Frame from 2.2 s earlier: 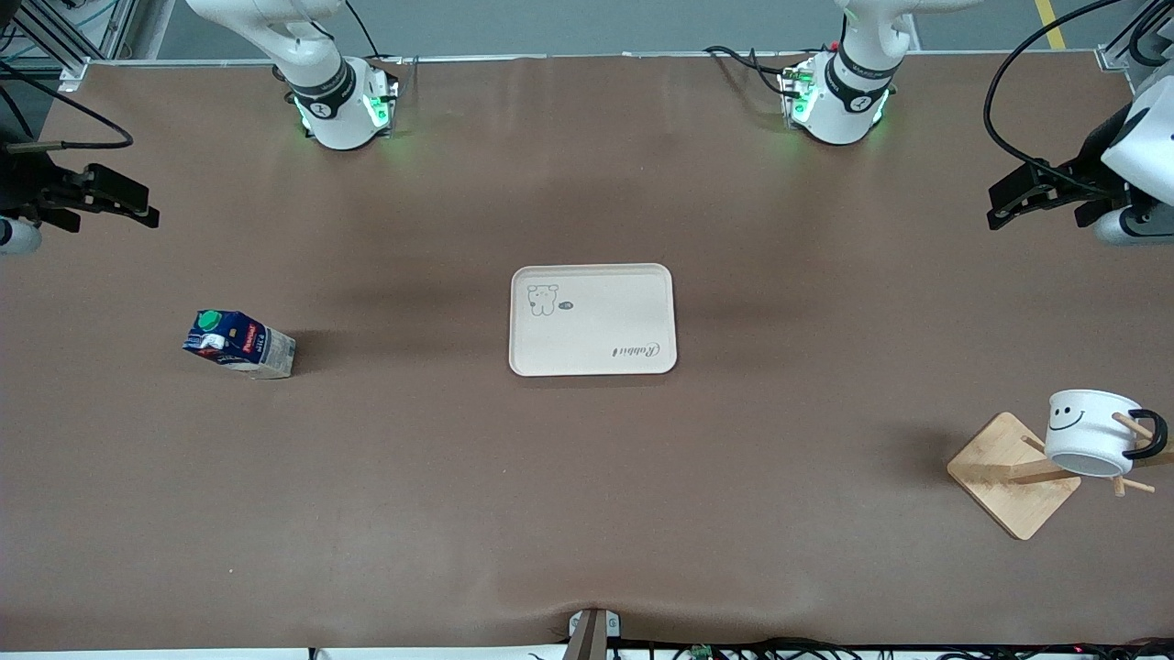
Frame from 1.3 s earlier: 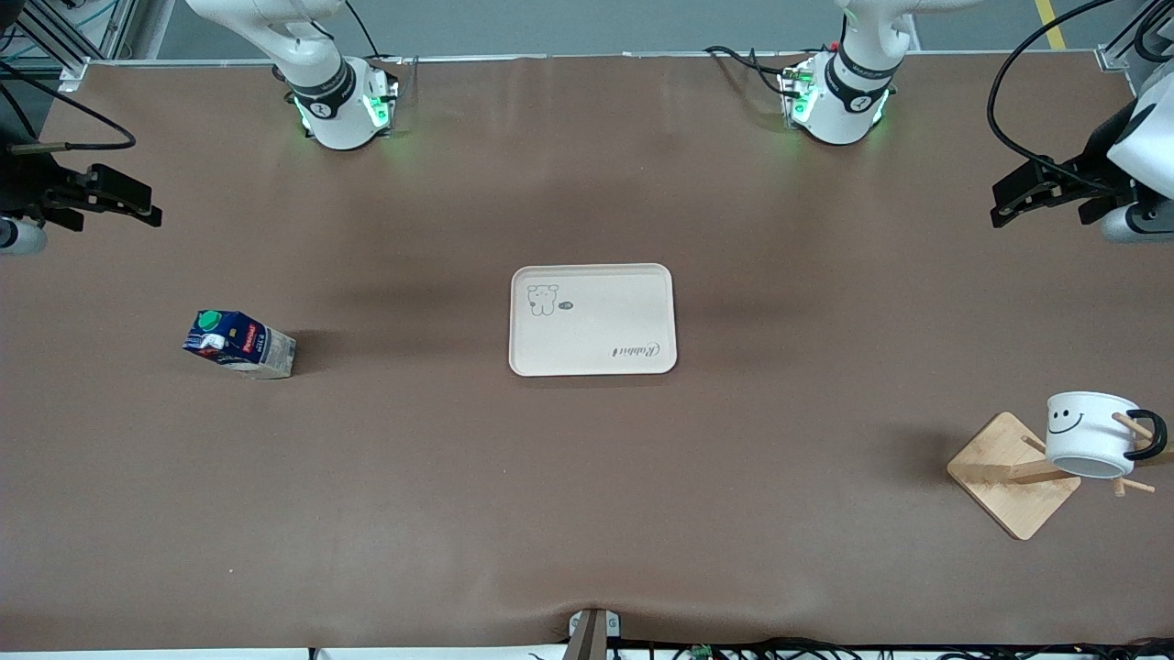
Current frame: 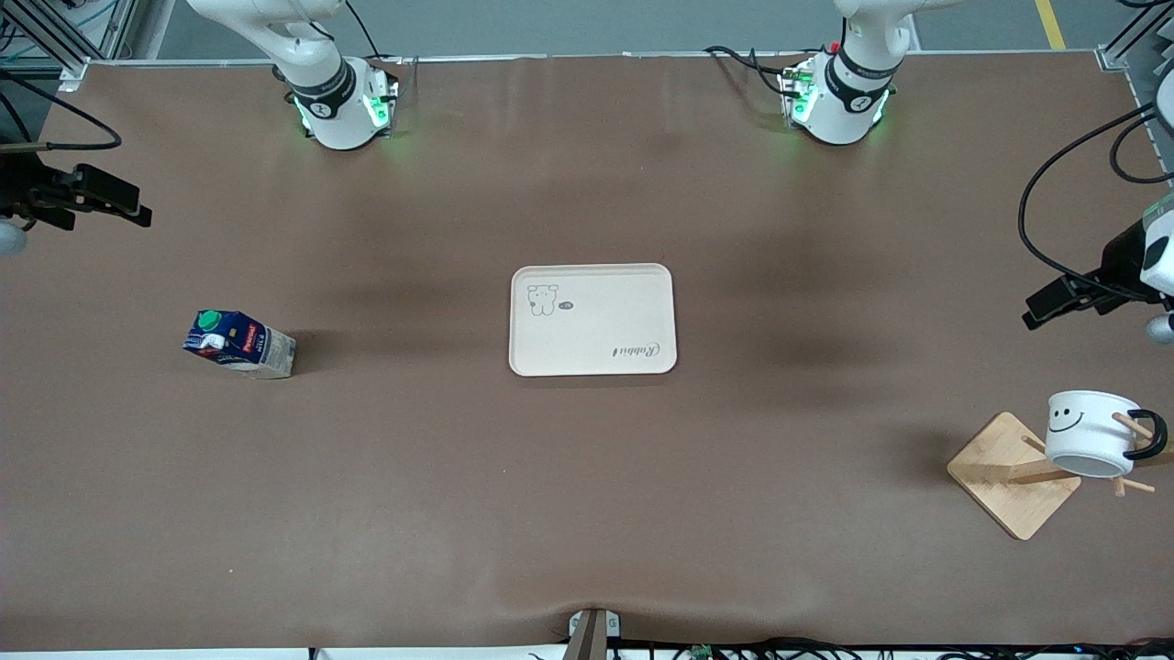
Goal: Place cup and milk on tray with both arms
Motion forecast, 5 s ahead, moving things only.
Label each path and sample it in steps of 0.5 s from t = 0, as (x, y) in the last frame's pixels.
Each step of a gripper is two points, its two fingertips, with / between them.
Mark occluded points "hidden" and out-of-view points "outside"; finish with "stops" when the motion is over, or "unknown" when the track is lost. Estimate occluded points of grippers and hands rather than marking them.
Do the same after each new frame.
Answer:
white smiley mug: (1099, 433) (1099, 433) (1099, 433) (1099, 434) (1099, 435) (1099, 435) (1099, 434) (1083, 426) (1025, 402) (917, 369) (787, 318)
robot's left gripper: (1030, 323)/(1094, 309) (1010, 352)/(1059, 335) (1016, 379)/(1065, 364) (1038, 408)/(1094, 396) (1050, 419)/(1110, 412) (1068, 426)/(1098, 423) (1064, 425)/(1070, 425) (1047, 406)/(1052, 406) (1007, 379)/(1013, 379) (892, 346)/(897, 346) (759, 300)/(764, 299)
robot's right gripper: (76, 223)/(147, 219) (78, 222)/(148, 219) (77, 222)/(147, 219) (77, 222)/(148, 219) (77, 222)/(147, 219) (78, 222)/(149, 219) (80, 223)/(151, 219) (81, 223)/(151, 220) (83, 228)/(153, 225) (102, 248)/(169, 245) (121, 290)/(182, 292)

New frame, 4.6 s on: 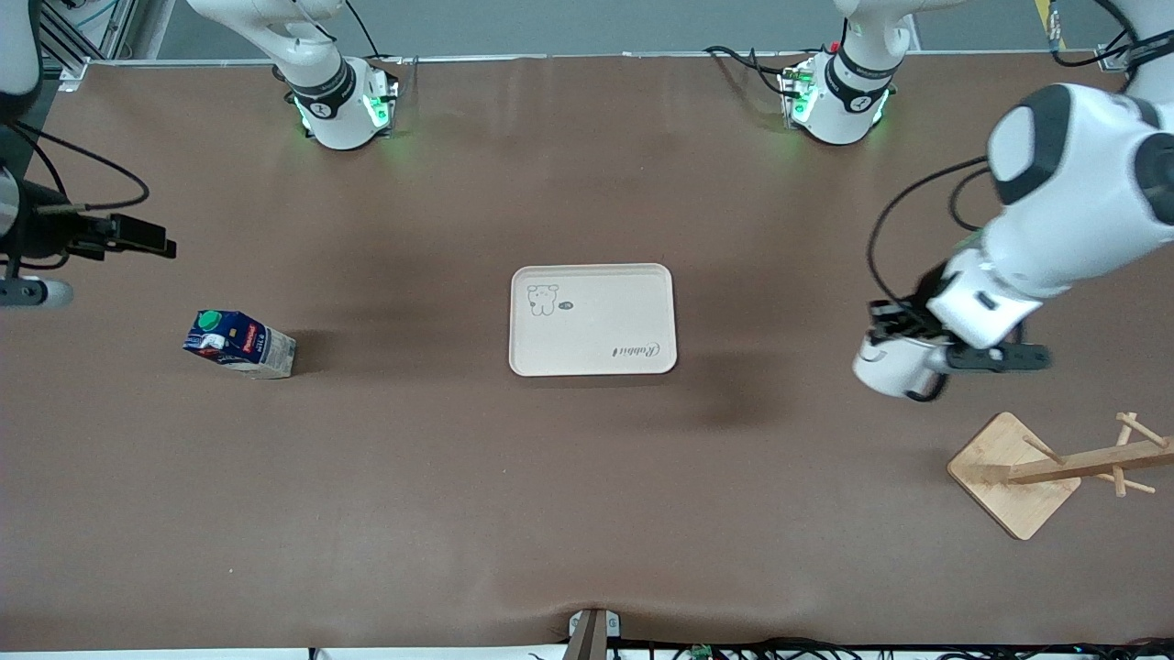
white smiley mug: (897, 365) (769, 310) (673, 265) (648, 274) (646, 284) (646, 292) stops
blue milk carton: (240, 343) (240, 343) (240, 343) (240, 343) (240, 343) (240, 343) (244, 320) (275, 293) (379, 282) (481, 294) (507, 296)
robot's left gripper: (869, 339)/(874, 339) (744, 295)/(749, 294) (640, 266)/(644, 264) (622, 280)/(625, 278) (619, 294)/(622, 291) (613, 299)/(623, 291) (597, 329)/(632, 300) (674, 347)/(723, 317) (805, 366)/(859, 333) (920, 325)/(990, 304) (972, 271)/(1055, 265)
robot's right gripper: (106, 253)/(172, 251) (125, 297)/(186, 300) (152, 315)/(210, 316) (173, 331)/(228, 332) (190, 332)/(243, 333) (204, 334)/(241, 335) (203, 317)/(239, 318) (213, 283)/(249, 279) (342, 260)/(381, 259) (465, 277)/(500, 280) (519, 288)/(552, 290)

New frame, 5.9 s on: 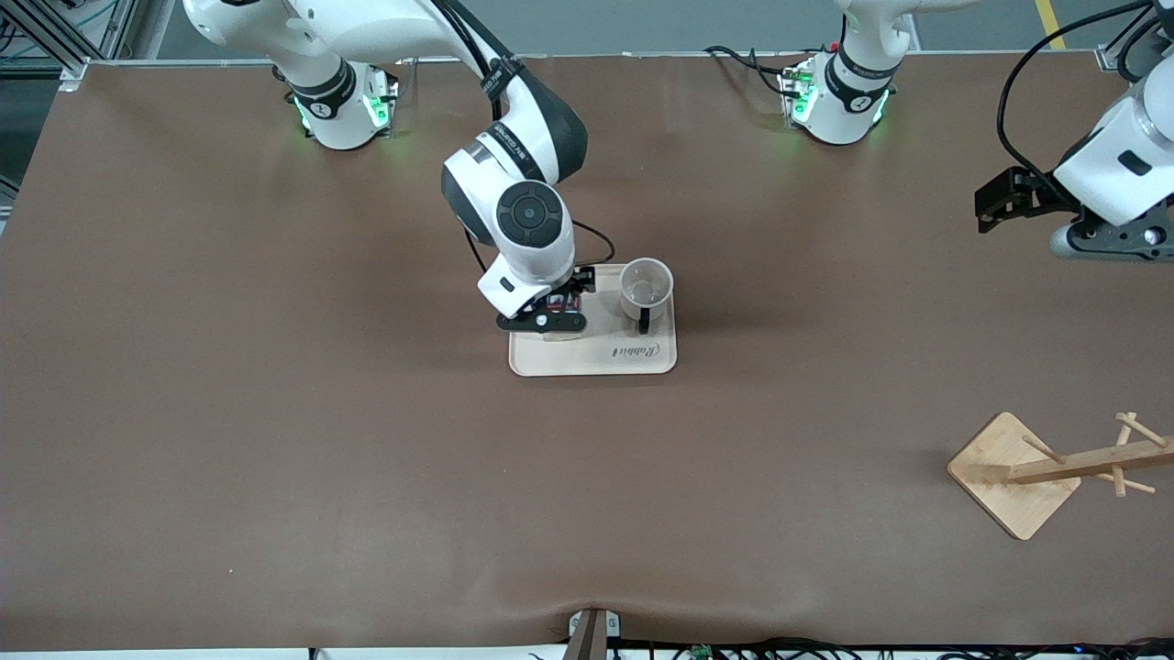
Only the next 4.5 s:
robot's left gripper: (984, 227)/(1069, 231) (990, 206)/(1067, 204) (993, 205)/(1071, 202) (987, 187)/(1066, 185) (989, 183)/(1068, 181) (988, 193)/(1066, 190) (1006, 203)/(1089, 196) (1004, 220)/(1087, 217) (998, 205)/(1081, 205) (989, 202)/(1072, 203)
robot's right gripper: (526, 290)/(574, 290) (525, 293)/(579, 294) (514, 277)/(570, 278) (429, 265)/(493, 275) (335, 241)/(403, 257) (241, 244)/(310, 250) (92, 251)/(161, 252) (65, 227)/(137, 224) (79, 225)/(151, 223) (83, 225)/(155, 223)

